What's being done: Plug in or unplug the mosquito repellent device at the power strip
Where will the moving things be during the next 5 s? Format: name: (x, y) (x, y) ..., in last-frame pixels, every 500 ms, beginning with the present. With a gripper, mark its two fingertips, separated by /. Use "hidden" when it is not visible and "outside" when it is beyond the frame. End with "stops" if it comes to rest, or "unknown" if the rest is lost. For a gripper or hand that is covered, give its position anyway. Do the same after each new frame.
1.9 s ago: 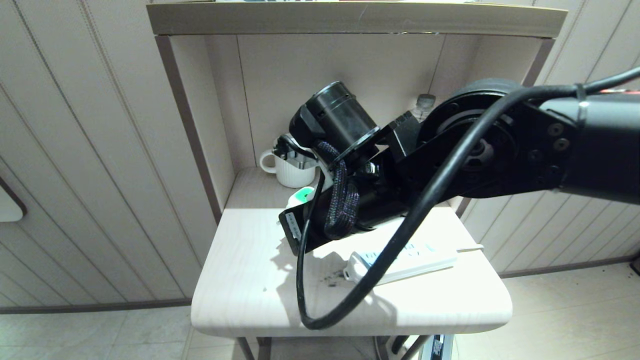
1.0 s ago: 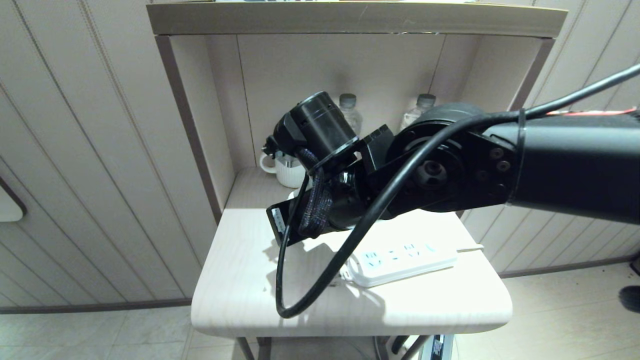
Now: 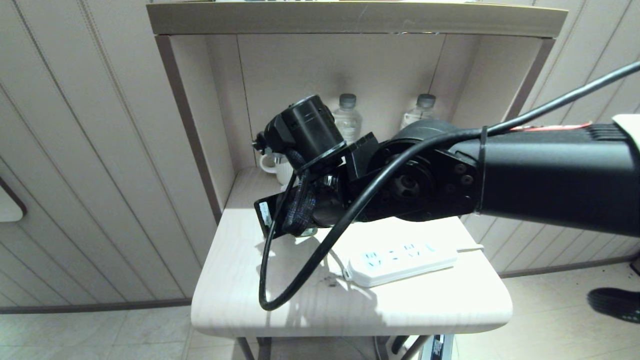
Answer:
white and green mosquito repellent device: (301, 209) (301, 209) (301, 209) (301, 209) (301, 209) (301, 209) (301, 209) (301, 209) (305, 209) (313, 208) (322, 208)
robot's right gripper: (270, 216)/(271, 215) (263, 213)/(265, 212) (285, 196)/(322, 179) (278, 184)/(321, 170) (272, 198)/(316, 181) (268, 204)/(312, 185) (272, 215)/(312, 191) (272, 218)/(312, 192) (283, 211)/(308, 195) (293, 210)/(319, 194) (305, 209)/(335, 201)

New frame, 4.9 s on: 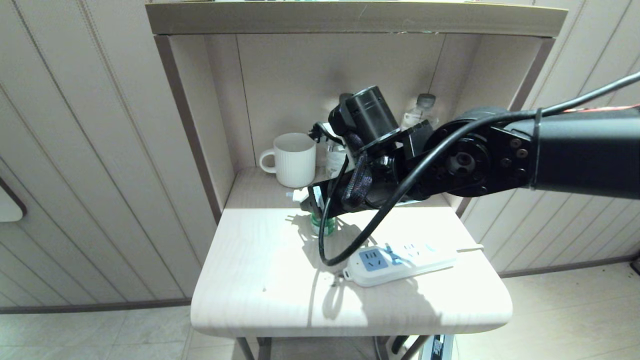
white and green mosquito repellent device: (320, 207) (328, 209) (334, 207) (340, 199) (347, 198) (350, 200) (353, 201) stops
robot's right gripper: (302, 207)/(332, 198) (310, 213)/(341, 208) (316, 203)/(348, 199) (321, 192)/(355, 194) (333, 192)/(368, 195) (341, 193)/(376, 198) (338, 193)/(372, 199) (334, 193)/(374, 199) (330, 196)/(380, 202) (337, 214)/(391, 205) (343, 182)/(396, 173)

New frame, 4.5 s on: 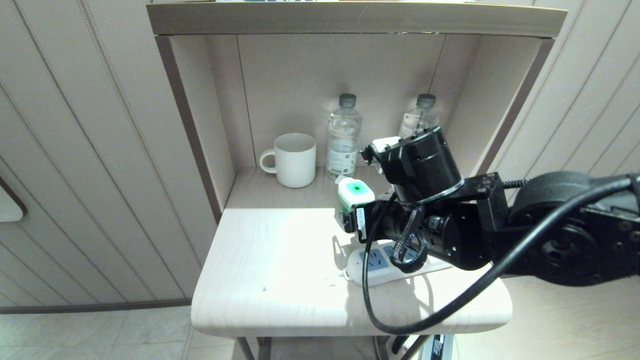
white and green mosquito repellent device: (355, 202) (354, 202) (354, 202) (353, 202) (353, 202) (353, 202) (352, 201) (352, 199) (360, 190) (368, 181) (400, 174)
robot's right gripper: (338, 215)/(391, 205) (342, 180)/(395, 172) (329, 192)/(380, 181) (320, 189)/(370, 179) (318, 194)/(366, 183) (316, 192)/(364, 182) (317, 190)/(365, 179) (324, 187)/(357, 180) (328, 187)/(354, 181) (338, 177)/(365, 170) (369, 154)/(401, 146)

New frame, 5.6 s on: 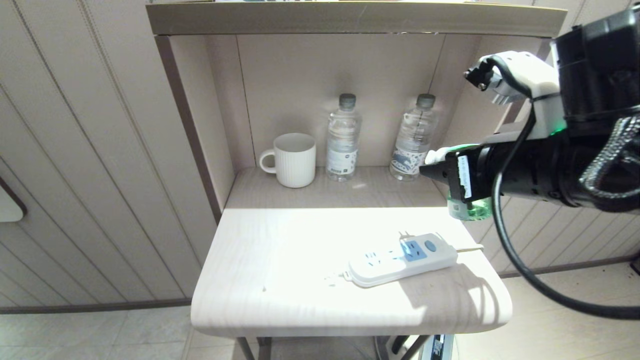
white and green mosquito repellent device: (464, 178) (518, 251) (526, 264) (530, 276) (539, 285) (545, 293) (543, 293) (519, 291) (486, 287) (453, 283) (419, 274)
robot's right gripper: (421, 170)/(456, 160) (463, 256)/(491, 237) (467, 265)/(496, 246) (469, 279)/(497, 257) (485, 295)/(508, 267) (486, 301)/(509, 272) (485, 301)/(508, 273) (479, 302)/(503, 274) (463, 303)/(475, 267) (427, 302)/(430, 266) (405, 295)/(399, 261)

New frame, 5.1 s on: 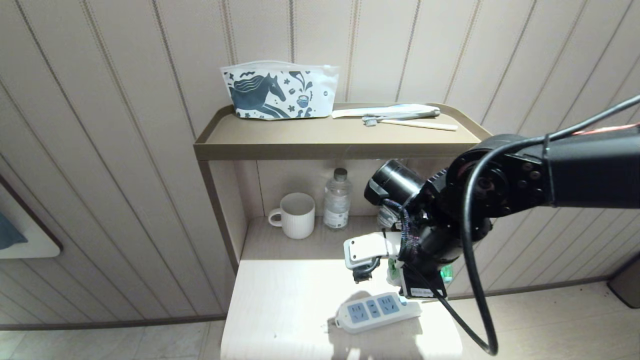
white and green mosquito repellent device: (415, 273) (404, 278) (393, 284) (391, 286) (389, 288) (389, 291) (388, 293) stops
robot's right gripper: (403, 293)/(396, 260) (402, 291)/(386, 264) (393, 308)/(376, 281) (391, 312)/(373, 286) (389, 312)/(370, 286) (390, 308)/(368, 284) (390, 307)/(368, 285) (383, 309)/(361, 288) (385, 310)/(363, 289) (389, 312)/(366, 291) (392, 316)/(368, 295)

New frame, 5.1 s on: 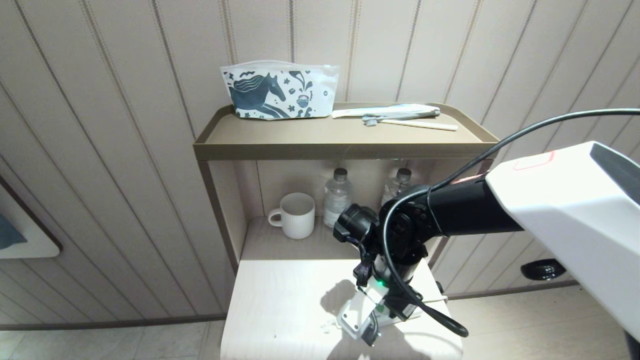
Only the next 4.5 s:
robot's right gripper: (391, 316)/(367, 295) (381, 309)/(358, 289) (394, 320)/(370, 300) (388, 321)/(365, 301) (386, 326)/(364, 305) (385, 321)/(363, 299) (388, 321)/(357, 290) (387, 311)/(351, 274) (396, 318)/(354, 274) (413, 320)/(368, 269)

